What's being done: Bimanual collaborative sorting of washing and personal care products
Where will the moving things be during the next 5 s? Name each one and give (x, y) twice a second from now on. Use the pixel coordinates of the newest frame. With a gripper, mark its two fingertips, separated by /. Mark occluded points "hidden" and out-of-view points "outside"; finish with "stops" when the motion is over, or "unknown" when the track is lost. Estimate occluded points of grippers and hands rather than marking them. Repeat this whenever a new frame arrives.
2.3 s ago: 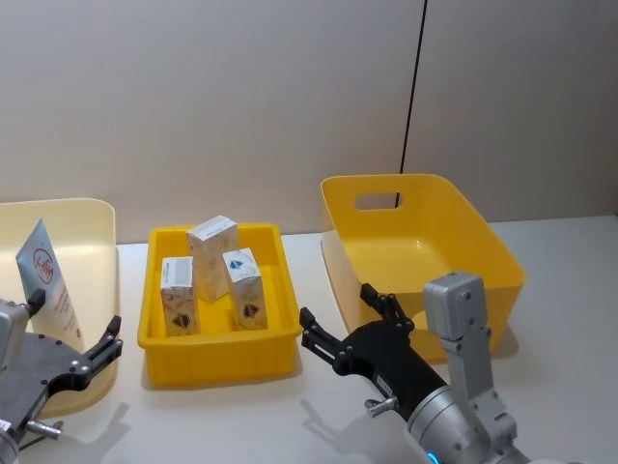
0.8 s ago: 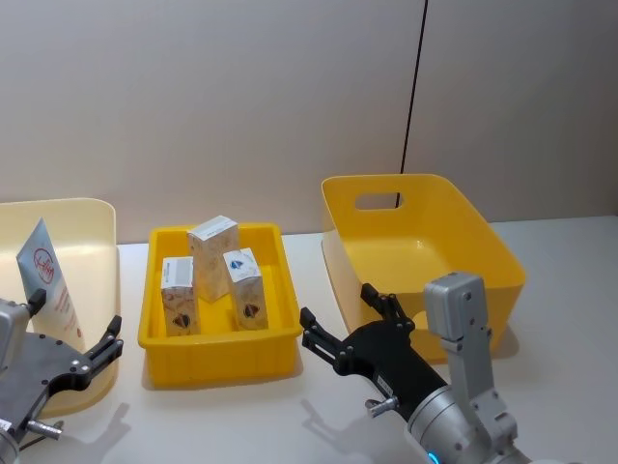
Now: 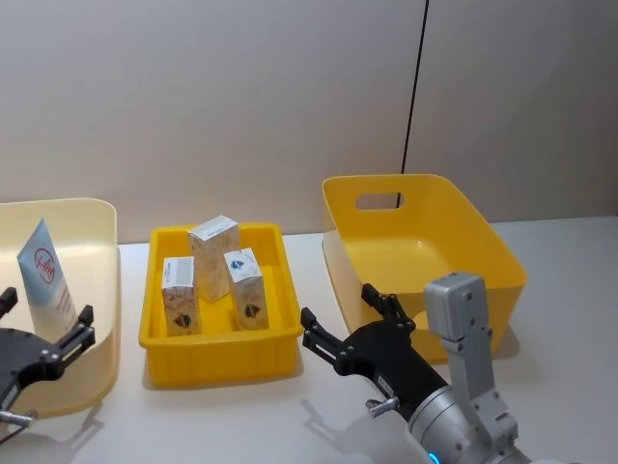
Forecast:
blue and white cleanser tube: (52, 292) (52, 292) (52, 292) (52, 292) (55, 290) (55, 287) (48, 275) (37, 230) (61, 197) (115, 198) (184, 227)
robot's left gripper: (9, 287)/(84, 305) outside/(63, 298) (0, 283)/(68, 287) (12, 267)/(77, 270) (19, 260)/(73, 261) (34, 258)/(58, 259) (31, 244)/(47, 245) (11, 189)/(27, 190) (33, 148)/(49, 151) (107, 156)/(120, 161) (191, 189)/(202, 196)

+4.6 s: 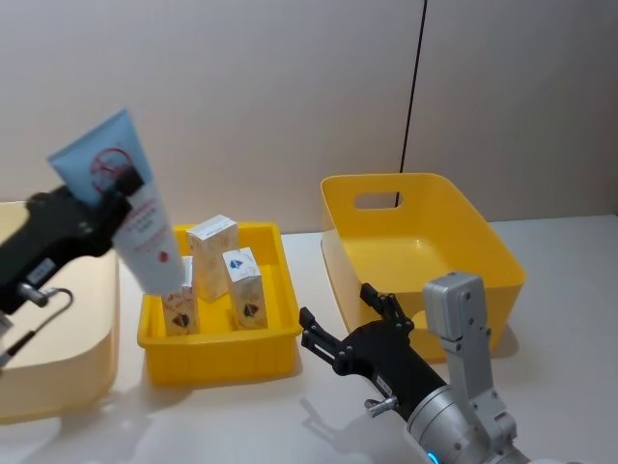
blue and white cleanser tube: (125, 201) (193, 231) (224, 246) (233, 251) stops
robot's left gripper: (118, 160)/(130, 165) (198, 193)/(209, 200) (225, 206)/(236, 214) (233, 210)/(243, 218) (235, 211)/(246, 219) (236, 211)/(246, 219) (236, 211)/(246, 219) (236, 211)/(246, 219) (236, 211)/(246, 219) (236, 211)/(246, 219) (234, 207)/(253, 221)
robot's right gripper: (305, 315)/(364, 289) (305, 315)/(364, 289) (303, 316)/(362, 289) (291, 327)/(347, 292) (278, 343)/(328, 297) (269, 320)/(322, 274) (246, 296)/(301, 252) (216, 305)/(269, 258) (206, 307)/(258, 262) (211, 299)/(247, 268) (213, 298)/(244, 271)

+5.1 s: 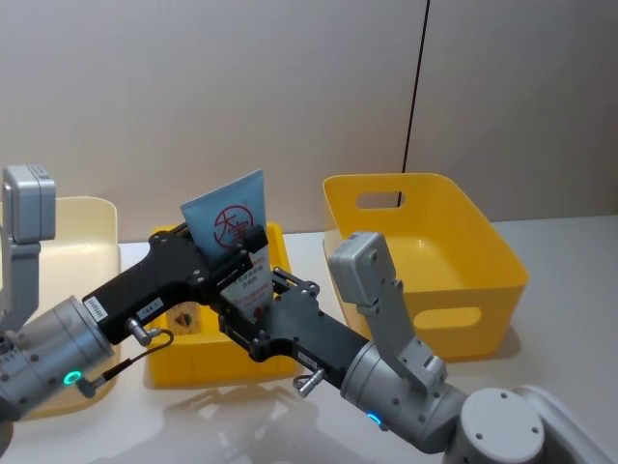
blue and white cleanser tube: (236, 253) (243, 251) (303, 231) (367, 194) (419, 167) (419, 179) (417, 197) (424, 225) (417, 251) (400, 266) (400, 266)
robot's left gripper: (232, 205)/(255, 223) (222, 199)/(265, 232) stops
robot's right gripper: (213, 298)/(243, 272) (220, 294)/(248, 271) (277, 272)/(306, 253) (353, 228)/(384, 214) (391, 194)/(422, 182) (399, 212)/(430, 202) (399, 225)/(429, 217) (391, 229)/(435, 217) (385, 232)/(442, 217) (384, 228)/(441, 213) (370, 204)/(429, 187)

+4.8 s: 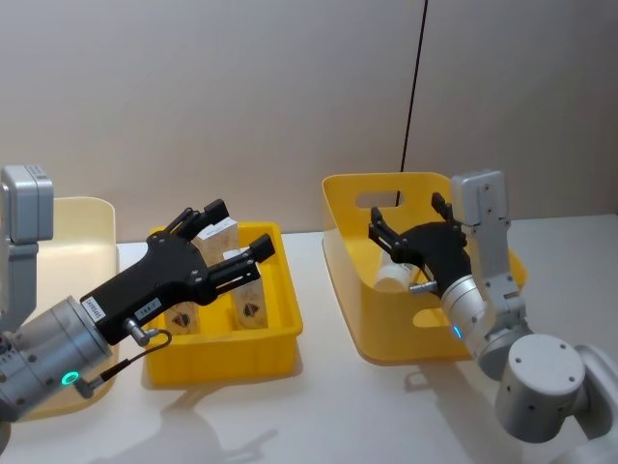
robot's left gripper: (221, 198)/(266, 232) (220, 199)/(265, 233) (191, 224)/(242, 256) (147, 251)/(205, 280) (96, 272)/(161, 299) (46, 286)/(118, 313) (39, 288)/(112, 314) stops
robot's right gripper: (377, 215)/(435, 198) (367, 203)/(426, 185) (344, 243)/(403, 223) (313, 299)/(372, 275) (304, 315)/(364, 289) (305, 315)/(364, 289) (305, 315)/(364, 289) (302, 317)/(361, 291) (287, 307)/(342, 278) (265, 293)/(319, 263) (255, 285)/(310, 256)

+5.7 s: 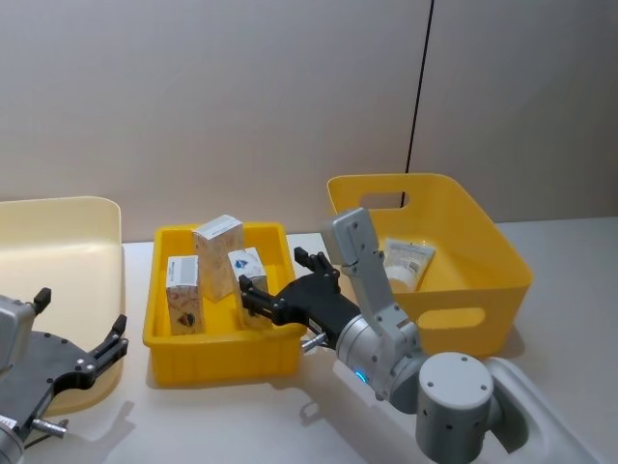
small patterned carton with blue logo: (246, 291) (246, 291) (246, 291) (245, 290) (245, 284) (255, 250) (298, 188) (376, 155) (426, 164) (434, 201) (416, 237)
robot's right gripper: (240, 282)/(293, 253) (225, 288)/(276, 257) (220, 287)/(271, 257) (224, 282)/(262, 260) (233, 275)/(254, 263) (238, 241)/(260, 229) (285, 168)/(309, 159) (382, 134)/(408, 128) (421, 147)/(448, 143) (427, 182)/(454, 179) (406, 216)/(431, 211)

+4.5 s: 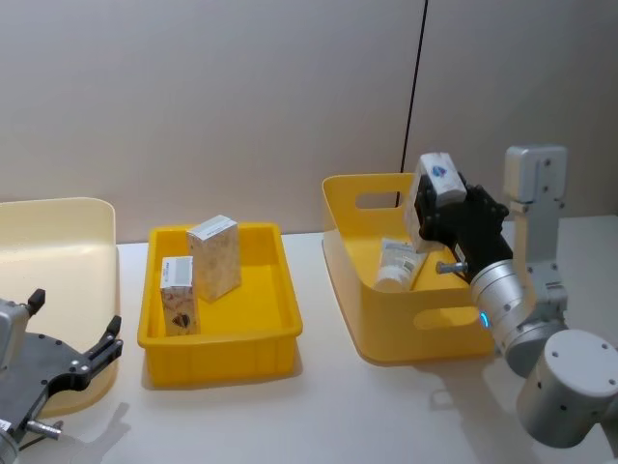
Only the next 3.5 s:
small patterned carton with blue logo: (434, 201) (416, 237) (395, 257) (385, 264) (380, 265) (382, 275) (386, 291) (387, 291)
robot's right gripper: (427, 182)/(454, 179) (406, 216)/(431, 211) (382, 239)/(406, 232) (363, 250)/(407, 236) (355, 254)/(411, 236) (354, 238)/(411, 220) (355, 206)/(415, 188) (356, 190)/(417, 174)

